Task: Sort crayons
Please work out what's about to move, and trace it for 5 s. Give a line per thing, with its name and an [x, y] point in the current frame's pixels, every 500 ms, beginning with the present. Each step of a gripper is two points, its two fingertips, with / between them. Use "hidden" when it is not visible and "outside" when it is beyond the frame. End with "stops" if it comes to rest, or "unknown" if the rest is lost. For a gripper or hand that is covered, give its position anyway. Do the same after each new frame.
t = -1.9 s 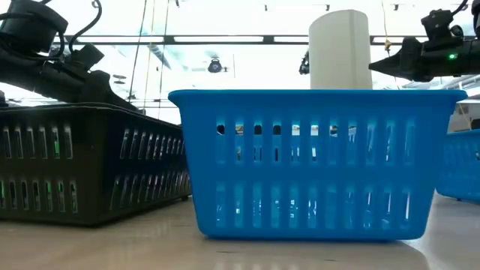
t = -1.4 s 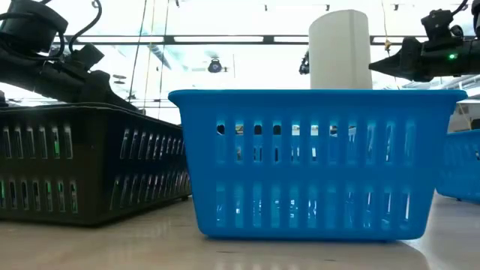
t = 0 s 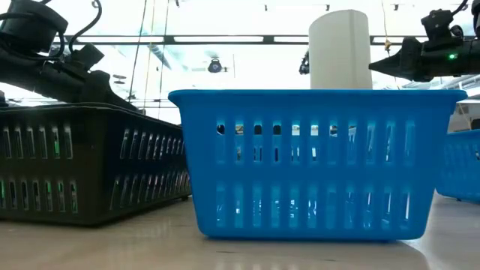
robot's left gripper: [134, 109]/[136, 108] [140, 77]/[142, 78] [140, 71]/[142, 69] [145, 61]/[146, 58] [171, 60]/[173, 57] [187, 69]/[191, 66] [192, 73]/[197, 70] [193, 65]/[199, 61] [193, 67]/[199, 63] [189, 118]/[196, 116] [200, 123]/[206, 122]
robot's right gripper: [373, 61]/[376, 62] [373, 61]/[376, 62] [374, 41]/[376, 45] [369, 42]/[370, 46] [349, 59]/[350, 61] [318, 76]/[319, 77] [287, 108]/[289, 109] [270, 135]/[271, 136] [290, 142]/[289, 142] [298, 137]/[298, 138] [298, 139]/[297, 140]

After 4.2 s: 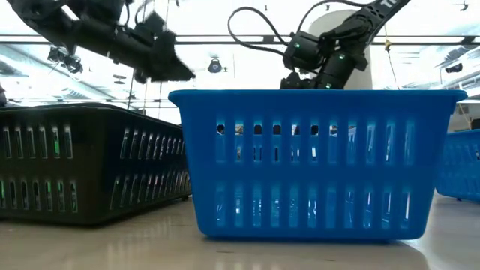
robot's left gripper: [190, 82]/[196, 79] [191, 127]/[199, 126] [202, 121]/[209, 119] [205, 117]/[212, 114] [208, 113]/[215, 111] [209, 111]/[215, 110] [209, 112]/[215, 111] [209, 111]/[214, 111] [209, 112]/[213, 113] [208, 113]/[213, 114] [219, 103]/[221, 101]
robot's right gripper: [294, 146]/[293, 146] [307, 140]/[306, 141] [312, 156]/[311, 155] [319, 156]/[326, 155] [320, 167]/[330, 166] [320, 175]/[333, 173] [321, 178]/[333, 175] [321, 179]/[327, 178] [320, 177]/[322, 177] [292, 127]/[294, 127] [257, 66]/[257, 68]

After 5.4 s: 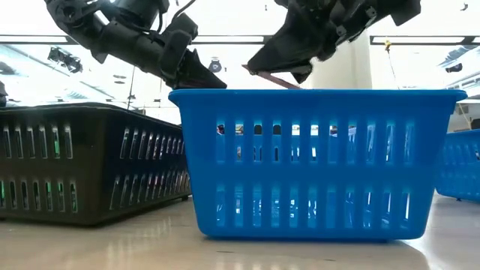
thin pink pencil: [279, 81] [358, 89] [438, 97] hidden hidden hidden hidden hidden hidden hidden hidden
robot's left gripper: [225, 90]/[227, 86] [226, 87]/[228, 82] [226, 86]/[227, 81] [226, 84]/[228, 79] [228, 80]/[230, 75] [228, 81]/[229, 76] [225, 88]/[226, 83] [223, 92]/[224, 88] [222, 94]/[223, 90] stops
robot's right gripper: [247, 57]/[247, 59] [268, 55]/[268, 57] [373, 71]/[372, 74] outside outside [395, 112]/[396, 116] [348, 158]/[346, 159] [344, 174]/[340, 173] [348, 181]/[345, 180] [349, 176]/[347, 175] [361, 108]/[359, 110]

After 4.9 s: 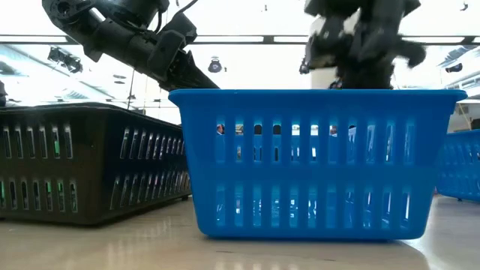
robot's left gripper: [221, 95]/[222, 92] [221, 95]/[222, 92] [223, 92]/[224, 88] [224, 90]/[225, 85] [224, 89]/[226, 84] [223, 92]/[224, 88] [221, 95]/[223, 91] [222, 94]/[223, 89] [229, 87]/[231, 83] stops
robot's right gripper: [352, 126]/[351, 127] [437, 72]/[436, 75] outside outside [370, 111]/[371, 115] [346, 173]/[342, 172] [346, 183]/[342, 183] [352, 192]/[349, 191] [344, 147]/[343, 147] [346, 121]/[345, 122] [373, 90]/[371, 92]

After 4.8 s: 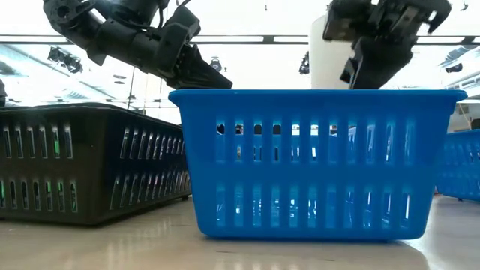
reddish pencil: hidden [441, 88] [475, 124] hidden hidden hidden hidden hidden hidden hidden hidden
robot's left gripper: [231, 89]/[232, 84] [230, 90]/[231, 87] [230, 91]/[232, 89] [233, 87]/[233, 85] [222, 121]/[223, 121] [226, 115]/[227, 116] [226, 109]/[231, 107] [226, 120]/[231, 119] [237, 138]/[242, 139] [242, 130]/[246, 133] [243, 149]/[245, 152]
robot's right gripper: [353, 97]/[352, 99] [424, 76]/[422, 79] outside [459, 64]/[455, 77] [352, 107]/[352, 111] [303, 126]/[303, 127] [291, 116]/[291, 117] [291, 118]/[291, 118] [302, 115]/[303, 115] [299, 118]/[301, 119] [304, 133]/[305, 134]

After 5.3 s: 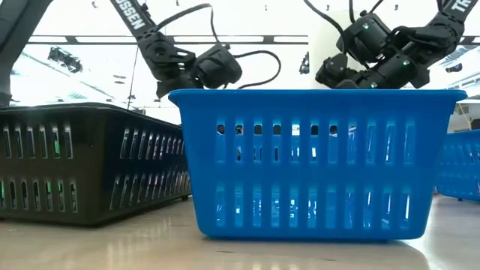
grey marker: hidden hidden hidden hidden hidden hidden hidden [175, 108] [140, 96] [107, 94] [115, 86]
robot's left gripper: [246, 170]/[246, 174] [247, 169]/[247, 173] [246, 168]/[246, 170] [241, 177]/[242, 179] [233, 183]/[233, 183] [237, 177]/[237, 177] [224, 146]/[224, 146] [190, 107]/[190, 107] [144, 96]/[144, 95] [111, 96]/[112, 94] [120, 88]/[121, 85]
robot's right gripper: [303, 131]/[303, 132] [302, 128]/[302, 129] [301, 127]/[301, 128] [300, 124]/[300, 126] [297, 118]/[297, 119] [302, 125]/[302, 126] [306, 124]/[306, 125] [295, 103]/[296, 104] [296, 106]/[296, 106] [297, 104]/[296, 104] [297, 95]/[296, 96]

